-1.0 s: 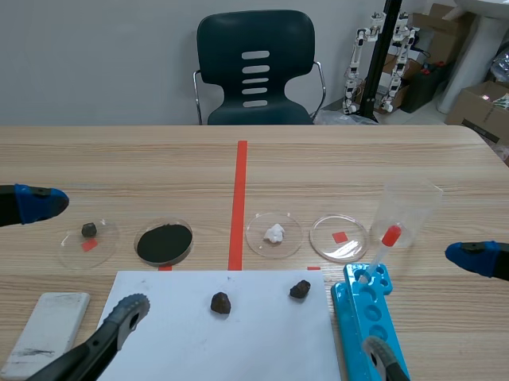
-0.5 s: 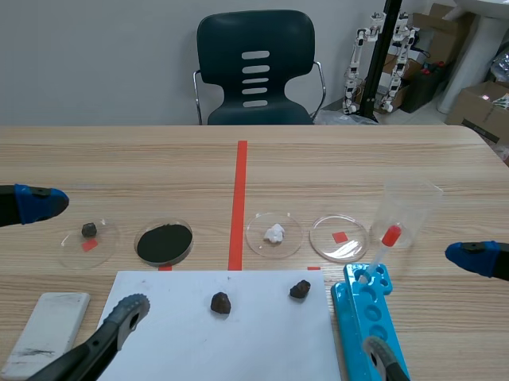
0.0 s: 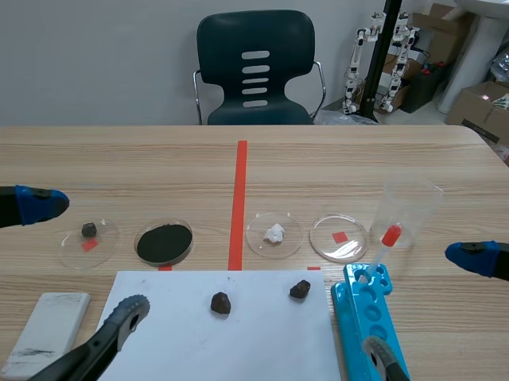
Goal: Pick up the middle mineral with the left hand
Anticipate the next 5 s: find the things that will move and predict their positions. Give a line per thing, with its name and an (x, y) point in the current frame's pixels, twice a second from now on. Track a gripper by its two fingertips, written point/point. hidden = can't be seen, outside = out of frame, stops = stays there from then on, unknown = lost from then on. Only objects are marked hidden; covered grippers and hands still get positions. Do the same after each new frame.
robot's left gripper: (64, 208)/(132, 292) (110, 238)/(173, 296) (120, 267)/(190, 275) (137, 272)/(207, 265) (174, 295)/(242, 288) (178, 300)/(242, 294) (184, 303)/(246, 301) (200, 300)/(240, 300) (206, 302)/(241, 303) (216, 303)/(231, 303) (208, 283)/(223, 284)

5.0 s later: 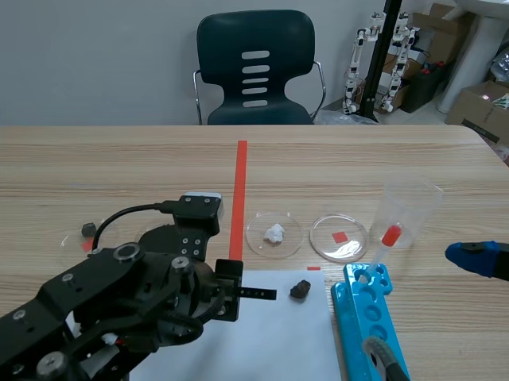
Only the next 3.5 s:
dark brown mineral rock: hidden hidden (89, 209) (66, 242) (72, 247) stops
robot's left gripper: (208, 283)/(223, 284) (147, 232)/(163, 235) (69, 200)/(89, 209) (64, 239)/(83, 252) stops

